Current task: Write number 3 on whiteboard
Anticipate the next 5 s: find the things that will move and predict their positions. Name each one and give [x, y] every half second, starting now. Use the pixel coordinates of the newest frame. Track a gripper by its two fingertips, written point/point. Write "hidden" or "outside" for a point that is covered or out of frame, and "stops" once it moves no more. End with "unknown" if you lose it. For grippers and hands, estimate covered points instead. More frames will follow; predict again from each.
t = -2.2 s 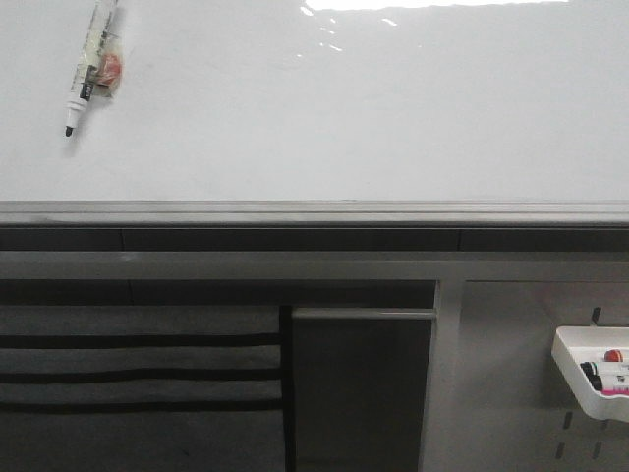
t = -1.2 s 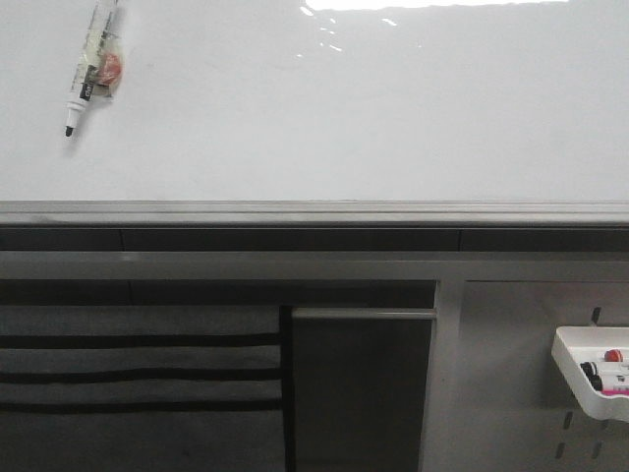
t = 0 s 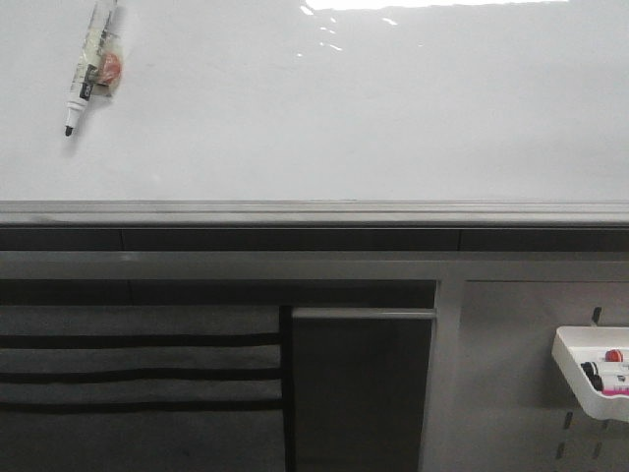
white marker with taped red magnet: [92, 61] [92, 61] [92, 61] [92, 61] [92, 61] [92, 61] [92, 61] [78, 53] [43, 27] [107, 17] [145, 16]
left gripper: outside outside outside outside outside outside [114, 106]/[112, 72] [82, 101]/[91, 66] [20, 94]/[16, 34] [48, 113]/[46, 35] [62, 124]/[62, 35]

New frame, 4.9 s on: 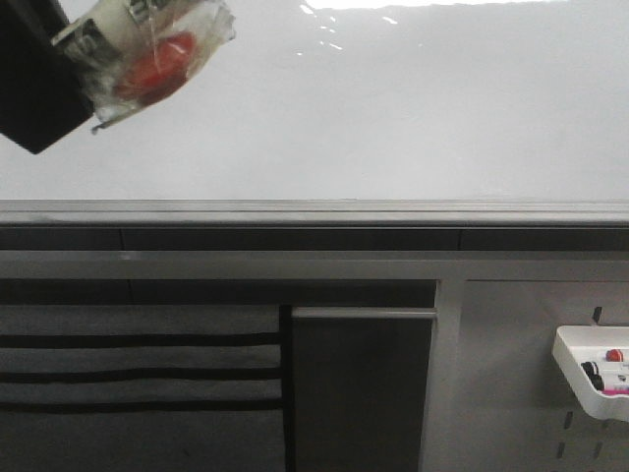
white marker with taped red magnet: [136, 17] [184, 14] [232, 12] [270, 10] hidden hidden hidden [404, 65] [369, 49] [348, 23] [406, 10]
left gripper: [65, 133]/[67, 37] [49, 91]/[45, 24] [34, 49]/[23, 11] [22, 16]/[5, 0] outside outside outside outside outside outside [212, 84]/[201, 39]
right gripper: outside outside outside outside outside outside outside [404, 56]/[430, 61] [377, 36]/[403, 42] [340, 10]/[366, 17] outside

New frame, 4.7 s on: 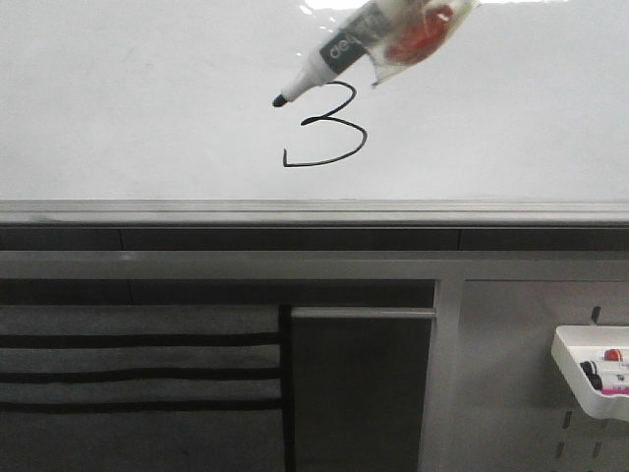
white marker with taped red magnet: [399, 14] [411, 7] [405, 6] [402, 6] [305, 32] [123, 67] [72, 61] [76, 68] [78, 74] stops
left gripper: outside [212, 84]/[201, 39] [299, 89]/[297, 41] [350, 92]/[354, 42] [262, 107]/[263, 66] [110, 122]/[109, 83] [78, 113]/[86, 56] [85, 113]/[86, 56] [90, 112]/[86, 56] outside outside

